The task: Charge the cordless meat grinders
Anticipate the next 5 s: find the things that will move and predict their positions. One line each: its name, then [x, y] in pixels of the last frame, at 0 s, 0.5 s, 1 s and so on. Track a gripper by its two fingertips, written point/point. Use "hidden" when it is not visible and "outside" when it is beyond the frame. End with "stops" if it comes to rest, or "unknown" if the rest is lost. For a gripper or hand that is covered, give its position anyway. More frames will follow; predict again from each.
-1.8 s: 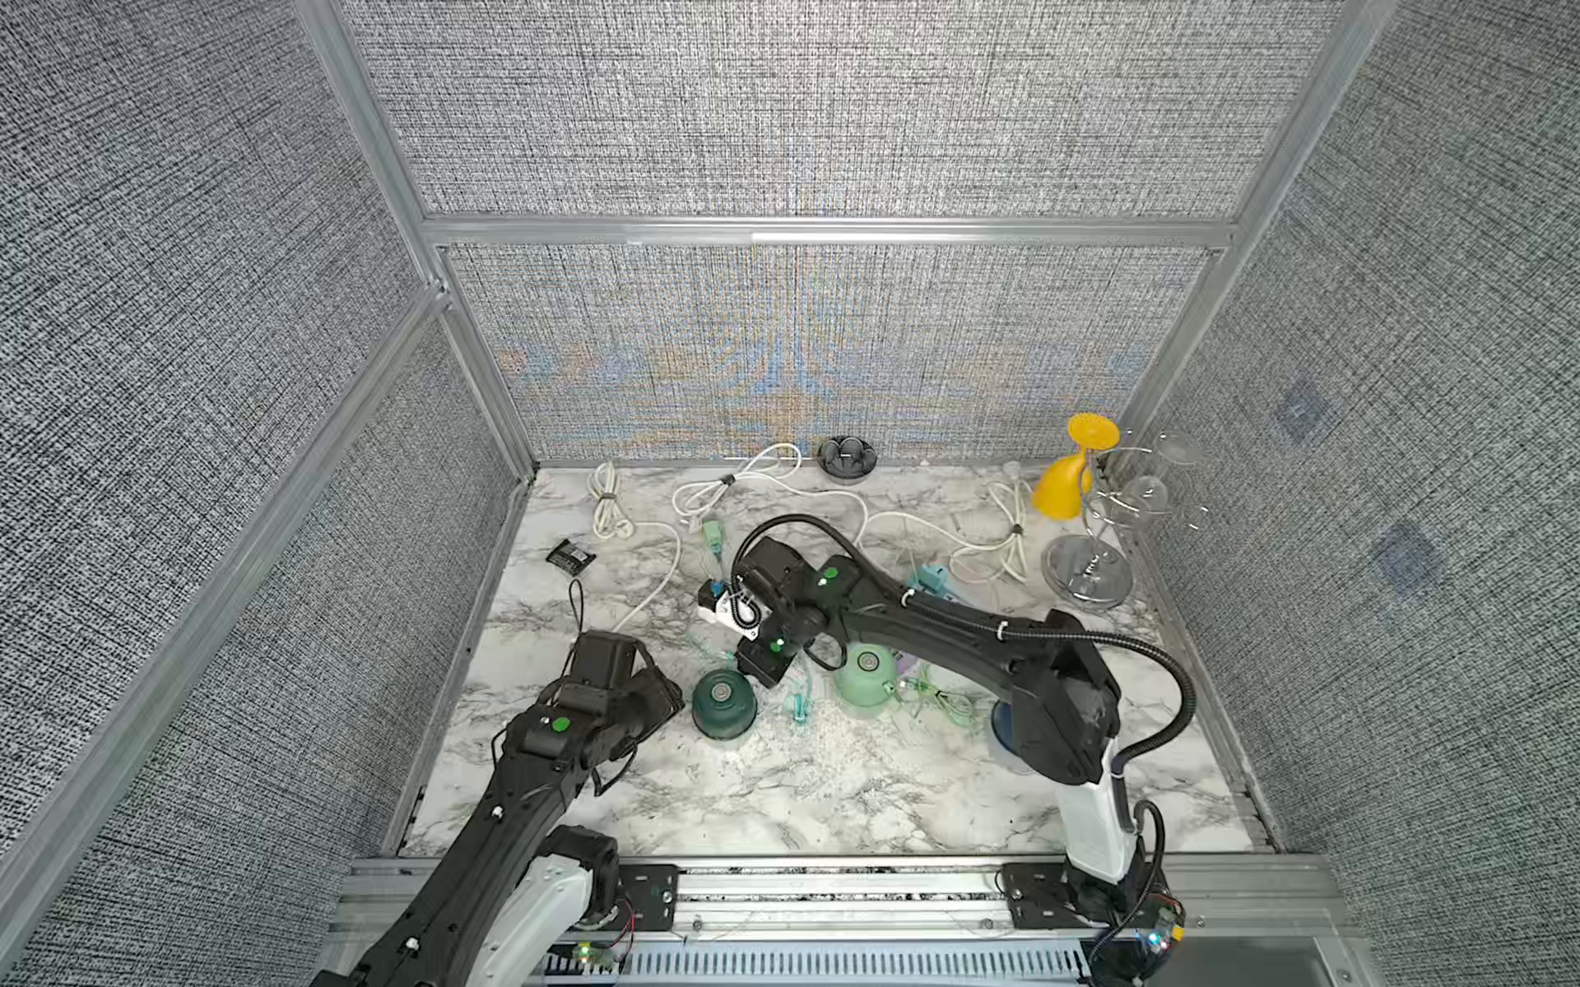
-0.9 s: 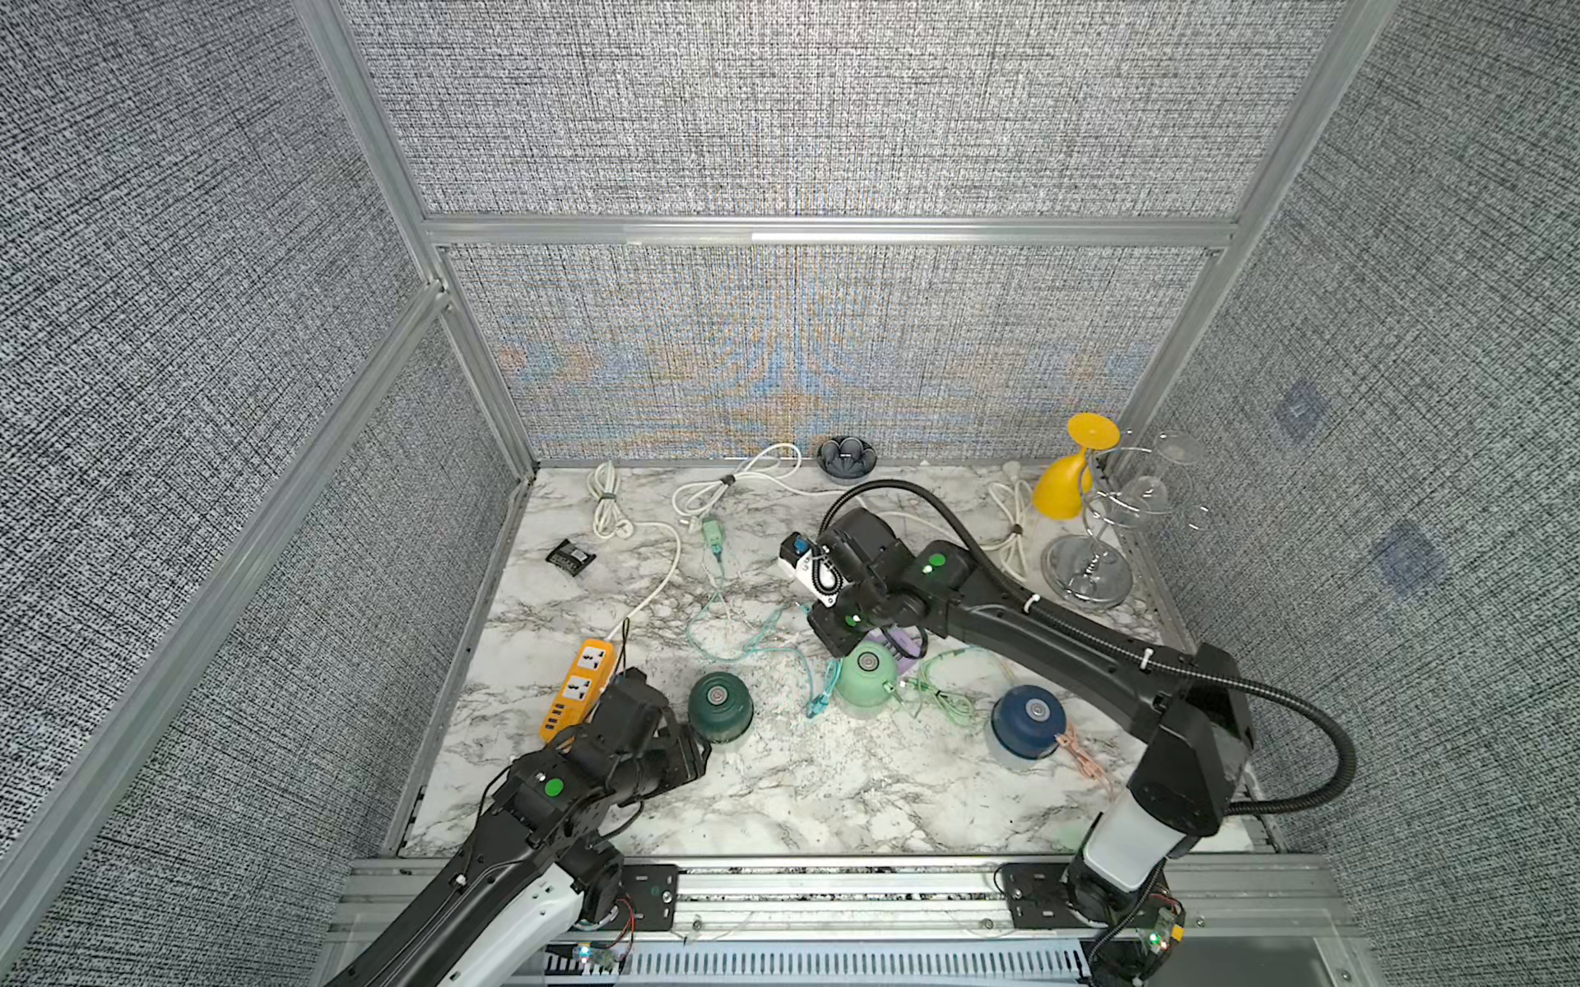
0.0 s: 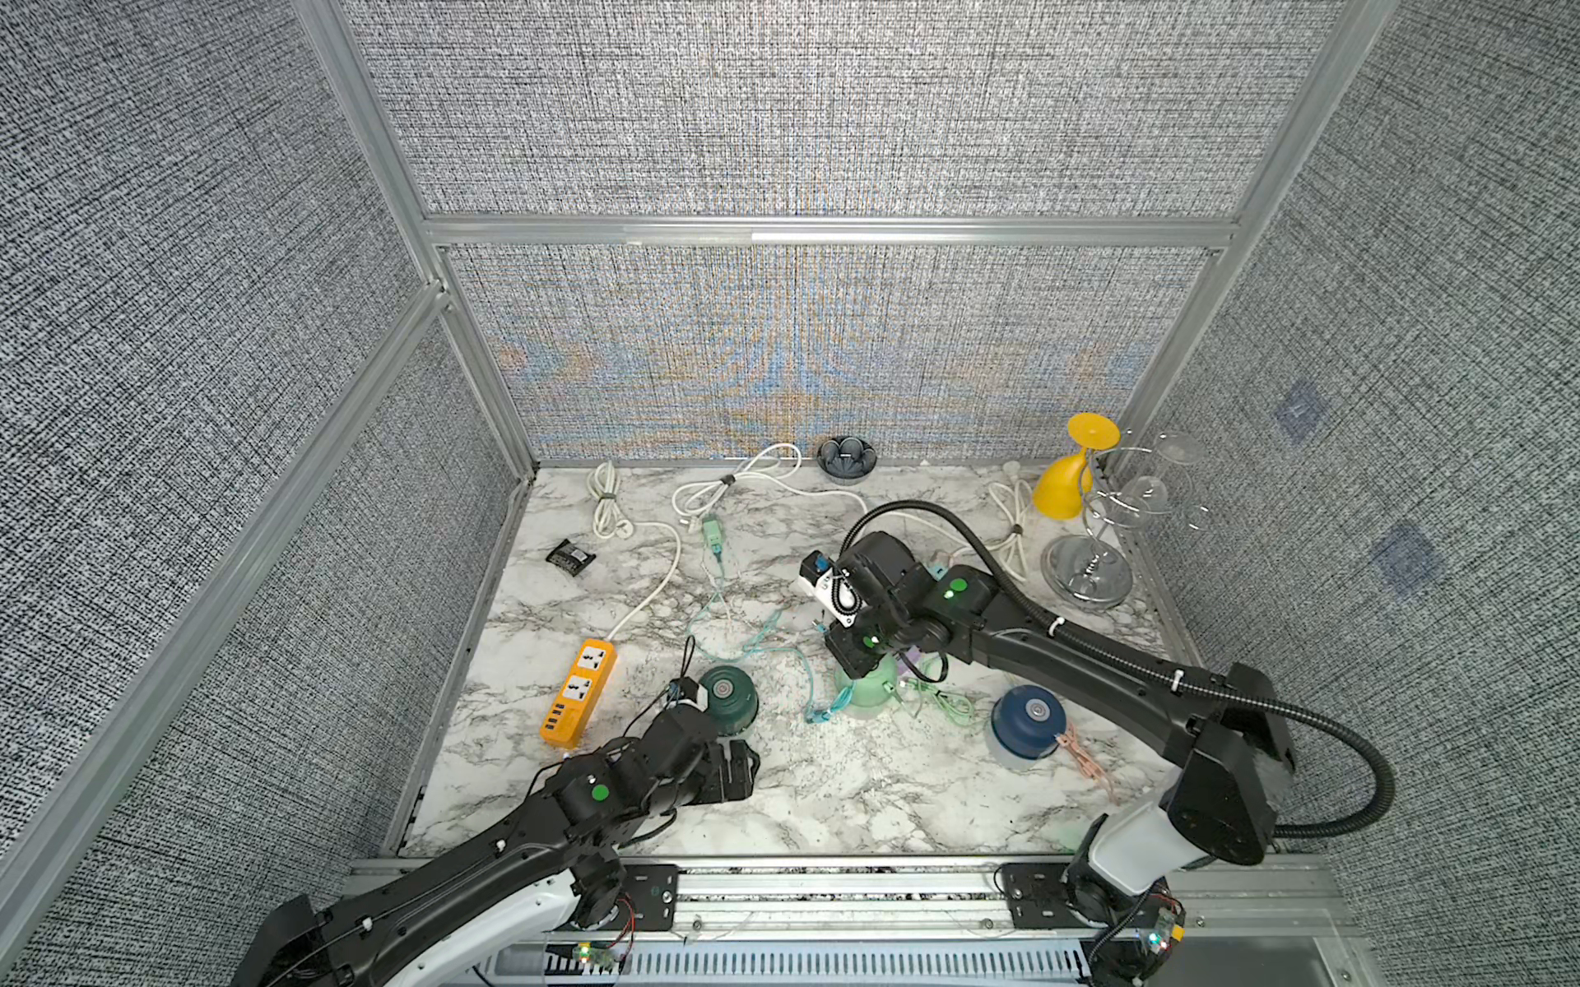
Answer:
dark green meat grinder: [726, 698] [726, 698] [726, 698] [734, 690] [738, 683] [740, 679] [744, 671] [748, 661] [743, 652] [753, 651] [758, 656]
robot's left gripper: [696, 766]/[755, 760] [698, 725]/[759, 741] [690, 704]/[752, 724] [697, 694]/[759, 713] [698, 697]/[760, 711] [702, 701]/[762, 716] [714, 704]/[773, 724] [707, 696]/[768, 715] [707, 690]/[766, 707] [710, 684]/[769, 700] [722, 676]/[774, 691]

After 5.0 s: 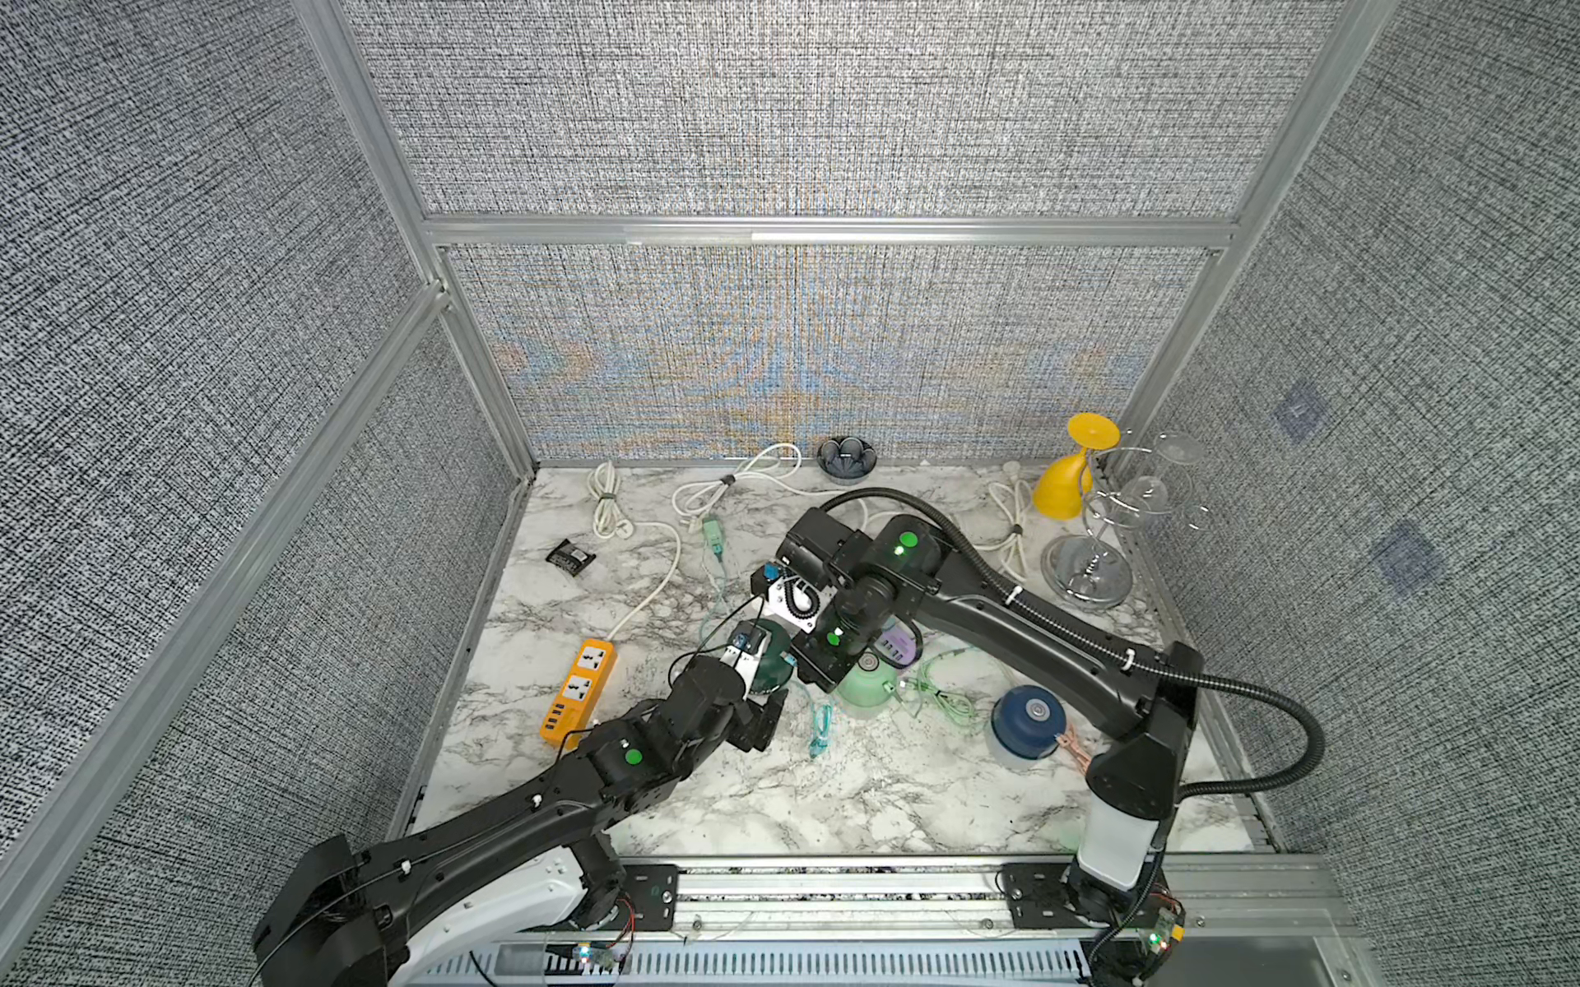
robot's right gripper: [826, 635]/[827, 634] [827, 659]/[828, 657] [812, 677]/[814, 676] [806, 675]/[807, 674] [811, 676]/[812, 675] [810, 683]/[811, 682] [806, 682]/[807, 680] [807, 685]/[808, 683] [810, 683]/[811, 682] stops

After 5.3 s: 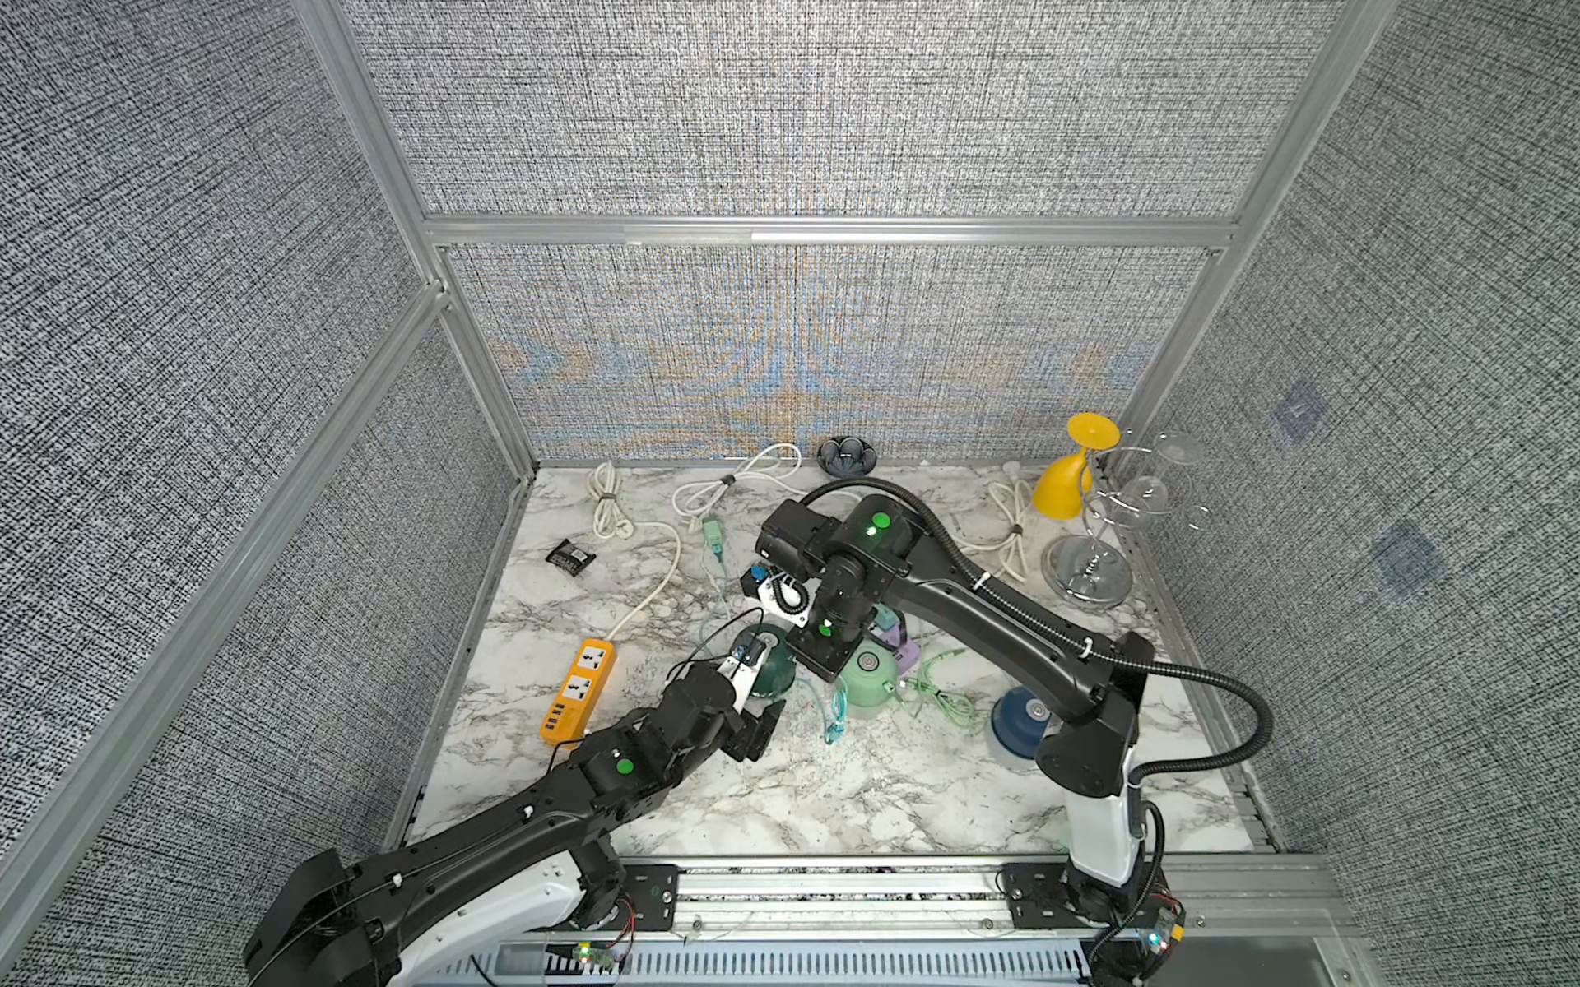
dark green meat grinder: [760, 664] [763, 671] [759, 686] [751, 701] [750, 708] [759, 699] [767, 689] [768, 678] stops
robot's left gripper: [735, 671]/[782, 703] [734, 675]/[781, 707] [739, 698]/[786, 723] [725, 716]/[781, 742] [718, 713]/[776, 739] [732, 701]/[784, 724] [744, 698]/[792, 722] [745, 679]/[794, 706] stops
robot's right gripper: [814, 665]/[814, 663] [802, 672]/[803, 671] [839, 646]/[840, 645] [841, 641]/[842, 639] [836, 641]/[837, 640] [835, 643]/[837, 642] [839, 650]/[840, 648] [823, 679]/[824, 678] stops

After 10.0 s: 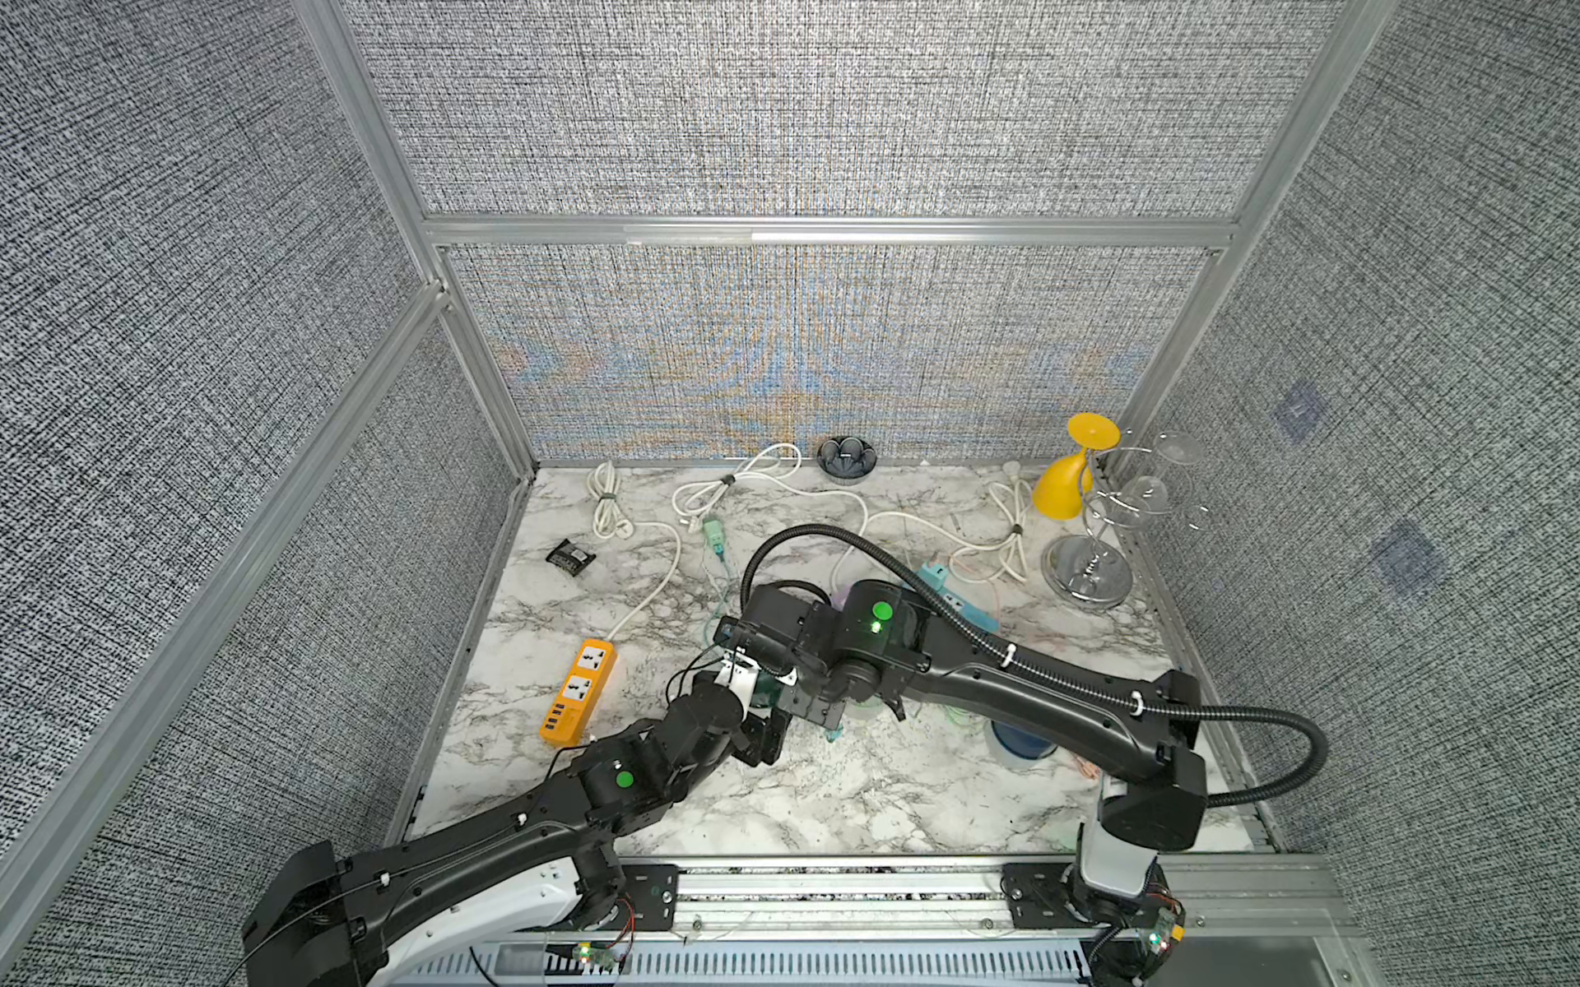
dark green meat grinder: [768, 679] [768, 684] [771, 689] [761, 695] [742, 706] stops
robot's left gripper: [746, 678]/[796, 704] [739, 685]/[788, 712] [754, 687]/[801, 718] [733, 706]/[781, 732] [715, 721]/[763, 742] [706, 719]/[766, 739] [710, 720]/[770, 739] [720, 754]/[780, 773] [700, 763]/[762, 774] [663, 657]/[734, 663] [685, 512]/[724, 507]
robot's right gripper: [804, 675]/[805, 673] [802, 685]/[803, 683] [784, 690]/[797, 660] [822, 672]/[843, 639] [825, 659]/[848, 629] [827, 650]/[850, 621] [831, 637]/[855, 607] [834, 628]/[860, 597] [834, 630]/[861, 598] [820, 599]/[848, 572] [823, 578]/[854, 559]

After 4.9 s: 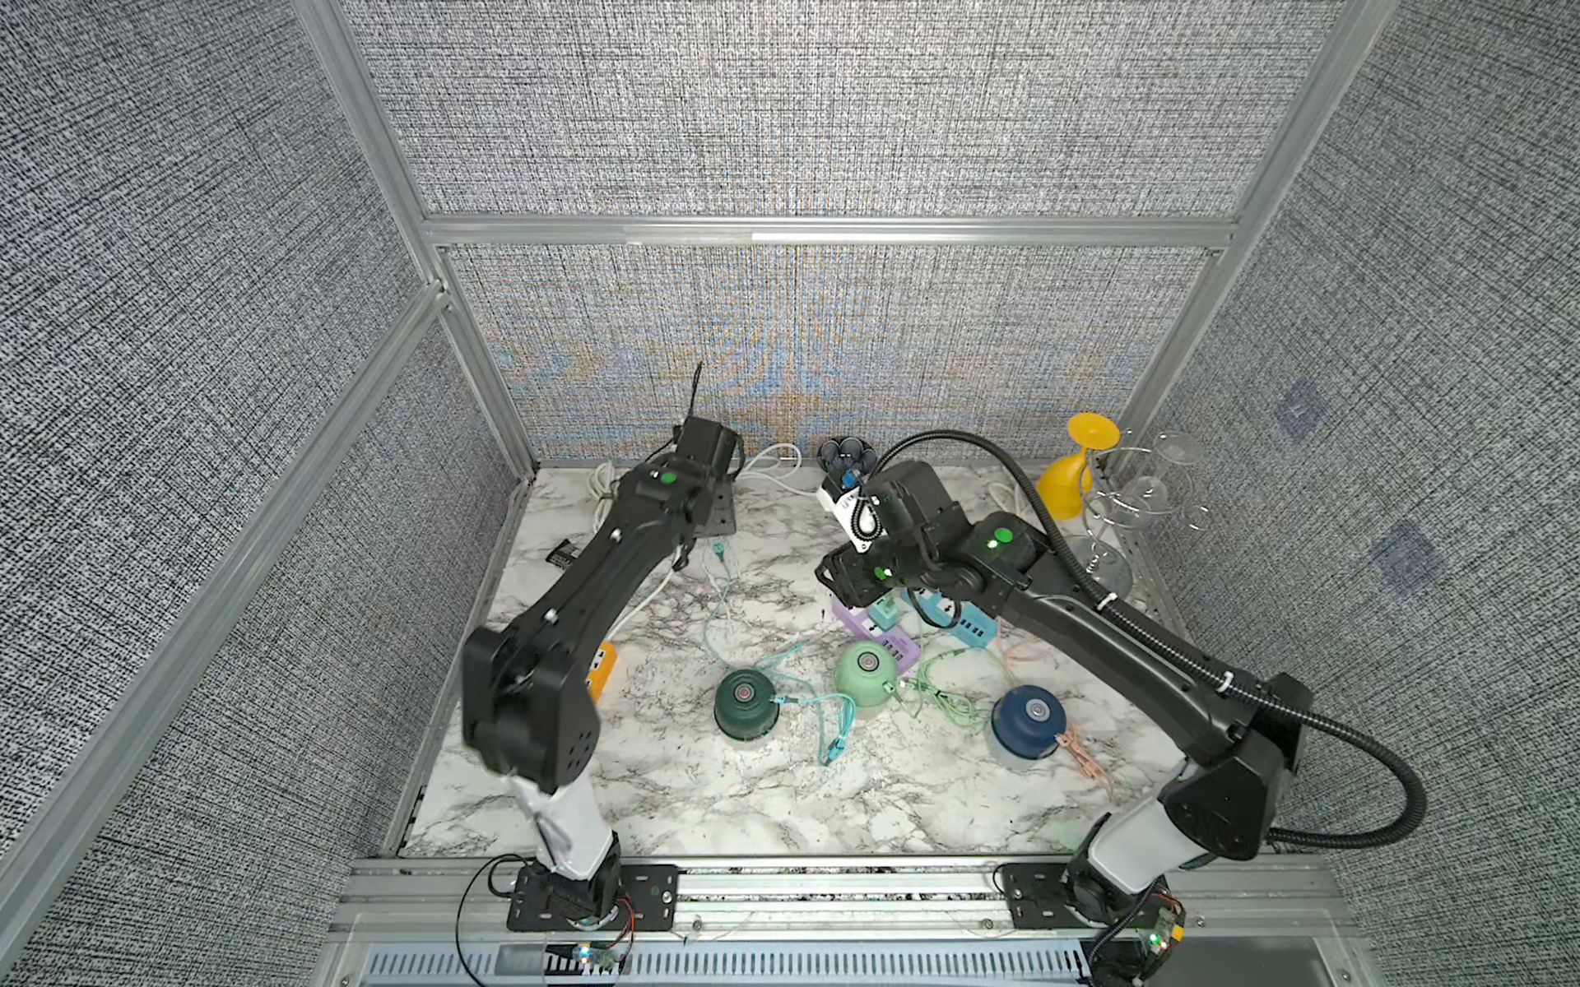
teal charging cable: [787, 681] [787, 681] [787, 681] [785, 681] [776, 688] [775, 688] [775, 686] [775, 686] [773, 703] [773, 711] [765, 713]
robot's left gripper: [675, 518]/[717, 513] [694, 536]/[729, 532] [698, 540]/[726, 537] [694, 543]/[709, 540] [657, 555]/[671, 549] [674, 567]/[687, 562] [679, 564]/[691, 560] [660, 564]/[670, 557] [650, 687]/[659, 674] [641, 692]/[657, 661] [605, 710]/[621, 674]
robot's right gripper: [819, 574]/[849, 554] [829, 589]/[859, 572] [817, 590]/[846, 573] [795, 580]/[825, 563] [730, 548]/[755, 544] [709, 537]/[729, 541] [700, 524]/[711, 534] [705, 522]/[714, 533] [716, 540]/[728, 549] stops

